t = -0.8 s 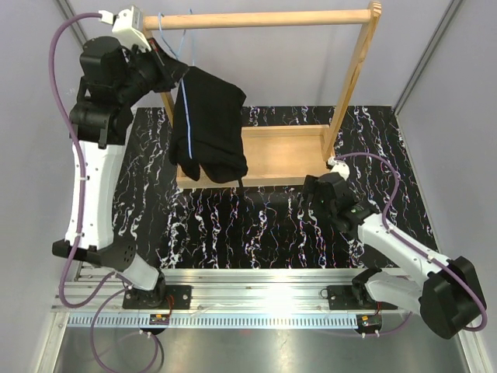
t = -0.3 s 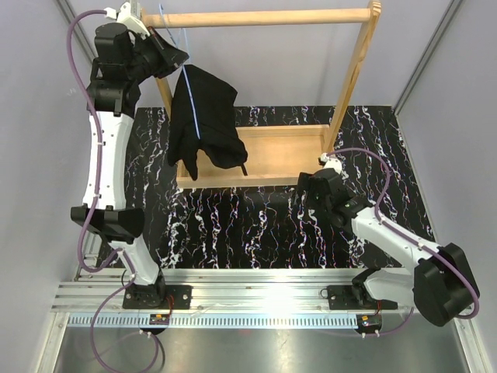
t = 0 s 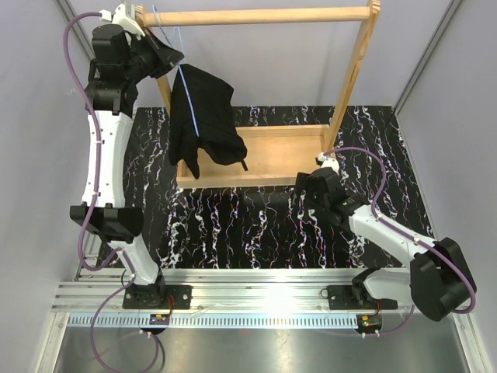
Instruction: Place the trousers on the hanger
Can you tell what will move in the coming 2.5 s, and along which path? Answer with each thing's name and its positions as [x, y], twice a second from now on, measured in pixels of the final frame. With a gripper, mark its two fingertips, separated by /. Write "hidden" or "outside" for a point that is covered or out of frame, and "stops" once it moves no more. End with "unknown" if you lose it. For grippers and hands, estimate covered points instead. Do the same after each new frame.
robot's left gripper: [181, 54]/[181, 54] [172, 71]/[189, 64] [136, 112]/[166, 108] [132, 193]/[161, 188] [130, 197]/[159, 191] [130, 197]/[159, 191]
robot's right gripper: [293, 195]/[315, 198] [292, 195]/[315, 197] [297, 192]/[320, 195] [306, 197]/[329, 201] [311, 200]/[335, 204] [311, 201]/[335, 205]

